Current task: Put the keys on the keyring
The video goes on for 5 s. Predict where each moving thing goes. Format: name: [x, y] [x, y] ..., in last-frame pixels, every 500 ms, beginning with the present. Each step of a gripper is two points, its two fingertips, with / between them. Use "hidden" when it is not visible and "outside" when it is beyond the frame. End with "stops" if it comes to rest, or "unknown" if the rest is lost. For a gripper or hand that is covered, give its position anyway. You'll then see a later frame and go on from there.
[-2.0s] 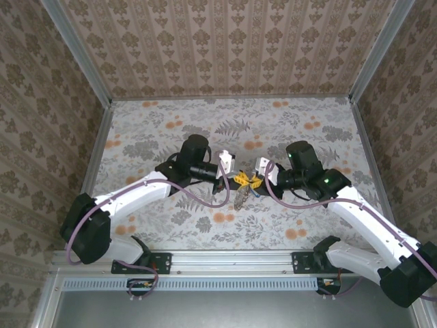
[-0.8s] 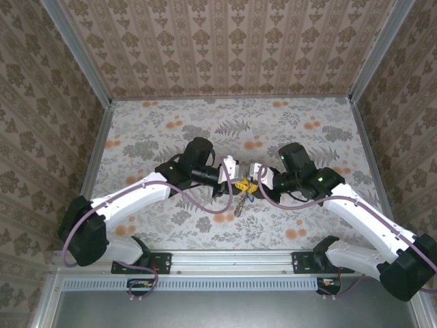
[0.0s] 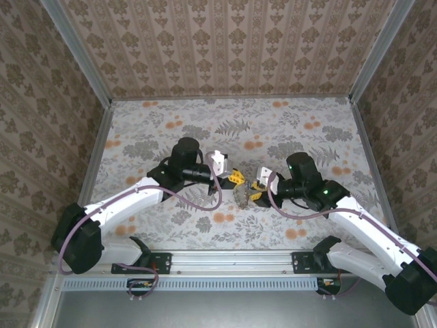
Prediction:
key with blue tag: [249, 189] [249, 183] [246, 186] [247, 187] [247, 187] [247, 188] [247, 188] [247, 188] [245, 189] [243, 187] [241, 181]
robot's left gripper: [244, 182]/[244, 182] [244, 184]/[244, 184] [243, 182]/[243, 183] [243, 182]/[243, 182] [241, 182]/[241, 182] [238, 186]/[238, 186] [239, 187]/[239, 187] [240, 186]/[240, 186] [239, 186]/[239, 186] [238, 182]/[238, 182] [236, 175]/[236, 175]
robot's right gripper: [250, 197]/[251, 188] [246, 191]/[248, 183] [247, 191]/[249, 182] [244, 193]/[246, 182] [242, 189]/[243, 184] [245, 192]/[247, 186] [245, 192]/[246, 187] [245, 193]/[245, 187] [245, 192]/[246, 184] [246, 184]/[251, 177] [243, 179]/[248, 182]

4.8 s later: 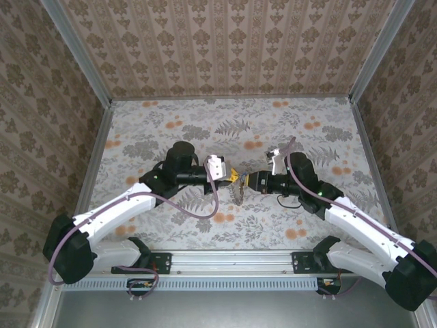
metal plate with keyrings: [238, 188] [235, 185] [235, 182] [234, 181] [233, 180] [234, 178] [234, 177] [234, 179] [235, 182] [237, 179] [240, 167]
key with blue tag: [242, 182] [239, 181] [238, 179] [235, 177] [233, 176] [231, 177] [230, 177] [231, 175] [235, 171] [237, 163] [241, 150]
robot's left gripper: [237, 177]/[237, 177] [236, 174]/[236, 174] [234, 169]/[234, 169] [233, 168]/[233, 168] [233, 167]/[233, 167] [232, 166]/[232, 166] [232, 167]/[232, 167] [232, 167]/[232, 167] [233, 169]/[233, 169] [233, 169]/[233, 171] [215, 154]/[222, 168]
robot's right gripper: [245, 179]/[249, 180] [240, 180]/[244, 184] [240, 178]/[244, 184] [235, 174]/[238, 177] [234, 172]/[236, 173] [230, 177]/[232, 178] [232, 174]/[235, 174] [233, 173]/[234, 173] [239, 169]/[239, 169] [237, 170]/[238, 170] [247, 142]/[247, 142]

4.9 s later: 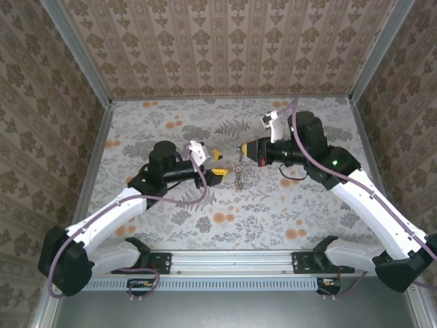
metal plate with keyrings: [239, 169] [246, 156] [253, 143] [251, 136] [223, 154] [223, 163] [222, 172] [222, 176] stops
key with blue tag: [240, 152] [246, 140] [253, 127] [252, 123] [228, 148] [235, 167] [242, 186] [245, 195] stops
robot's left gripper: [222, 158]/[227, 171] [192, 152]/[203, 164] [189, 156]/[200, 166] [182, 157]/[195, 165] [165, 155]/[182, 162] [156, 161]/[175, 166] [155, 166]/[178, 170] [144, 161]/[169, 166] [145, 160]/[169, 166] [138, 156]/[161, 159] [140, 155]/[162, 158]
robot's right gripper: [243, 148]/[244, 148] [255, 125]/[255, 125] [256, 111]/[256, 111] [258, 111]/[257, 112] [219, 146]/[219, 146] [216, 160]/[216, 160] [243, 186]/[245, 188] [260, 165]/[276, 168] [294, 167]/[321, 163] [301, 167]/[326, 167] [292, 158]/[316, 156]

